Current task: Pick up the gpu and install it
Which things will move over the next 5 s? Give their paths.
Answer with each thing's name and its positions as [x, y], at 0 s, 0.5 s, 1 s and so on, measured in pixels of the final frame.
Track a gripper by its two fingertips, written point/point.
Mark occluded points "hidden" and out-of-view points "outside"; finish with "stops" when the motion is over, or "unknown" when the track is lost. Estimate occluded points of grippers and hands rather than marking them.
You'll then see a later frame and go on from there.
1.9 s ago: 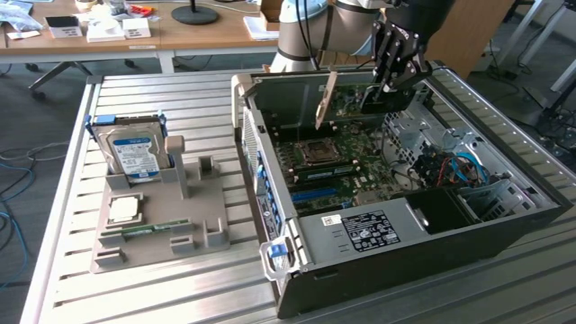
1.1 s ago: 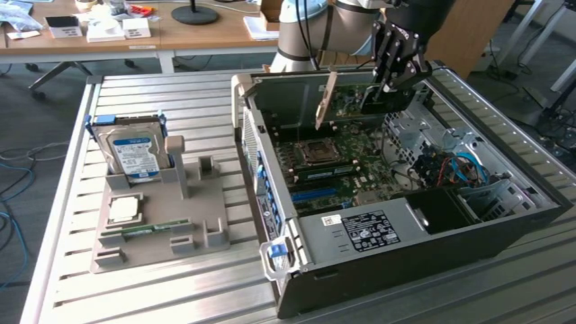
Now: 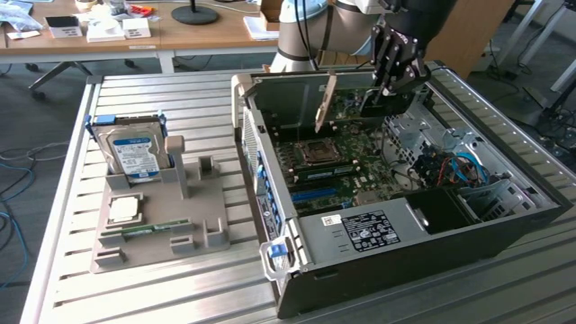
graphics card with metal bracket: [364, 104] [364, 106] [364, 108] [364, 109] [364, 111] [364, 112] [364, 113] [364, 114] [364, 118] [364, 122] [364, 123]
black robot gripper: [378, 103]/[375, 97] [378, 104]/[376, 99] [378, 106]/[376, 100] [379, 108]/[376, 102] [379, 109]/[376, 104] [379, 110]/[376, 105] [378, 111]/[376, 106] [378, 112]/[375, 107] [378, 116]/[375, 111] [378, 120]/[375, 114] [378, 121]/[375, 116]

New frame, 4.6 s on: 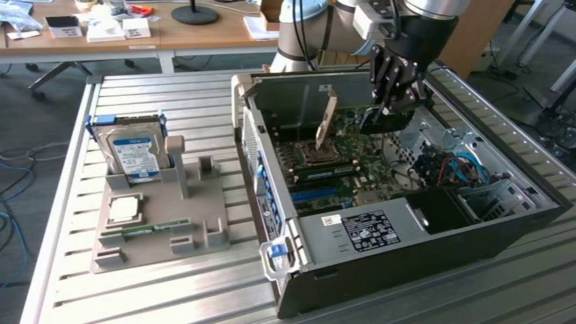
graphics card with metal bracket: [364, 122] [364, 123] [364, 124] [364, 124] [364, 124] [364, 126] [362, 128] [361, 130] stops
black robot gripper: [378, 121]/[375, 115] [378, 121]/[375, 116] [378, 122]/[375, 117] [378, 122]/[375, 117] [378, 123]/[375, 117] [378, 124]/[375, 118] [377, 126]/[374, 121] [375, 129]/[372, 124] stops

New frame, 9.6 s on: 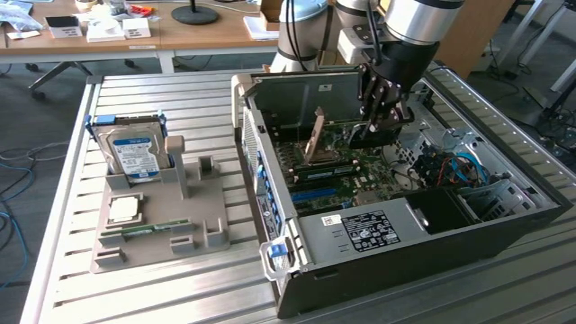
black robot gripper: [365, 137]/[363, 131] [365, 138]/[362, 133] [364, 139]/[362, 133] [364, 140]/[361, 134] [364, 140]/[361, 135] [364, 141]/[361, 136] [363, 142]/[361, 137] [363, 143]/[360, 138] [362, 145]/[359, 139] stops

